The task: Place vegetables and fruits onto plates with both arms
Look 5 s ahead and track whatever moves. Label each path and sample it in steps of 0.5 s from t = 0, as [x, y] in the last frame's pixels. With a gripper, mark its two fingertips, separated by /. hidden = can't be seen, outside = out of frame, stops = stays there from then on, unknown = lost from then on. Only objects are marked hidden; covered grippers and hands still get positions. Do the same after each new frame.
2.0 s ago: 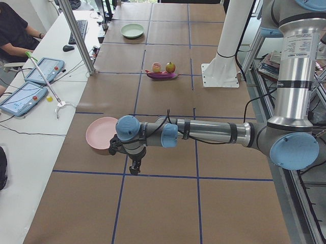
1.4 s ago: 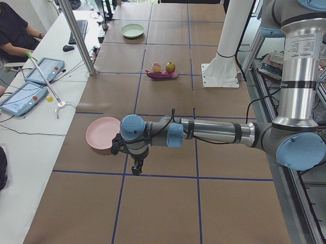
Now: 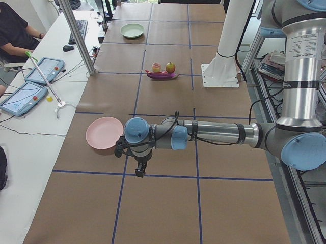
red-yellow pomegranate: [170, 68] [170, 68] [170, 68] [170, 68] [170, 68] [170, 68] [170, 68] [171, 64] [170, 53] [161, 43] [149, 34]
robot's left gripper: [143, 173]/[148, 155] [143, 173]/[149, 155] [142, 168]/[148, 151] [142, 168]/[148, 150] [143, 169]/[148, 151] [143, 169]/[148, 151] [143, 168]/[148, 151] [142, 167]/[148, 150] [143, 159]/[149, 142] [143, 143]/[147, 127] [148, 114]/[150, 101]
robot's right gripper: [160, 6]/[160, 3] [161, 15]/[159, 12] [157, 27]/[157, 24] [163, 49]/[165, 45] [164, 65]/[167, 59] [167, 69]/[169, 63] [169, 71]/[171, 65] [170, 67]/[172, 62] [169, 52]/[171, 47] [153, 39]/[155, 33] [140, 29]/[140, 24]

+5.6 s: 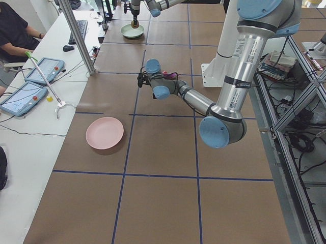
red-yellow pomegranate: [134, 24] [130, 28] [126, 30] stops
purple eggplant: [162, 76] [162, 76] [162, 76] [162, 77] [152, 83] [134, 94] [119, 105] [111, 115] [104, 126] [99, 132] [99, 132]
robot's left gripper: [158, 94]/[159, 83] [166, 83]/[167, 73] [172, 80]/[172, 71] [170, 80]/[171, 74] [163, 80]/[163, 77] [145, 92]/[145, 89] [119, 122]/[121, 119] [108, 133]/[109, 130] [104, 134]/[109, 124] [103, 131]/[108, 121] [103, 130]/[108, 119]
robot's right gripper: [135, 28]/[135, 22] [134, 29]/[134, 22] [133, 29]/[133, 22] [135, 28]/[135, 22] [136, 28]/[137, 23] [148, 39]/[150, 36] [158, 48]/[161, 45] [162, 55]/[165, 51] [158, 62]/[162, 57] [156, 67]/[159, 62] [154, 69]/[158, 64]

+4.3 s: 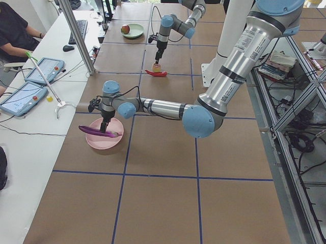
yellow-pink peach: [156, 68] [156, 68] [156, 68] [155, 63] [154, 56] [147, 43] [137, 28] [135, 29] stops
red chili pepper: [156, 74] [156, 74] [156, 74] [156, 74] [156, 74] [156, 74] [156, 74] [156, 74] [156, 74] [152, 74] [145, 74]
robot's left gripper: [104, 132]/[108, 122] [103, 130]/[108, 120] [103, 128]/[108, 118] [106, 126]/[111, 115] [123, 110]/[124, 99] [136, 96]/[136, 85] [151, 81]/[151, 71] [158, 76]/[158, 67] [164, 78]/[163, 69] [166, 78]/[166, 71] [162, 76]/[161, 73]
robot's right gripper: [156, 66]/[160, 61] [155, 68]/[158, 63] [154, 70]/[157, 65] [154, 72]/[157, 66] [151, 64]/[155, 60] [145, 46]/[147, 42] [136, 33]/[137, 28] [134, 29]/[135, 23] stops

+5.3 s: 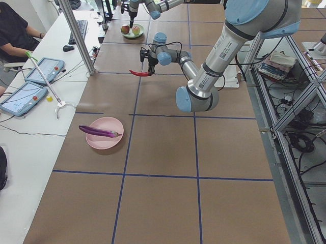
red chili pepper: [141, 74] [125, 93] [110, 112] [101, 124] [102, 127] stops
robot's left gripper: [151, 76]/[150, 73] [127, 95]/[126, 92] [110, 116]/[112, 113] [110, 127]/[114, 121] [117, 135]/[124, 124] [112, 150]/[121, 137] [117, 165]/[127, 149] [136, 167]/[142, 148] [142, 171]/[146, 152] [144, 172]/[148, 154] [146, 171]/[150, 153]
robot's right gripper: [132, 29]/[133, 22] [131, 20]/[133, 14] [138, 12]/[140, 8] [140, 12]/[142, 8] [146, 12]/[148, 8] [149, 4]/[151, 0] outside [165, 1]/outside [167, 6]/[167, 1] stops

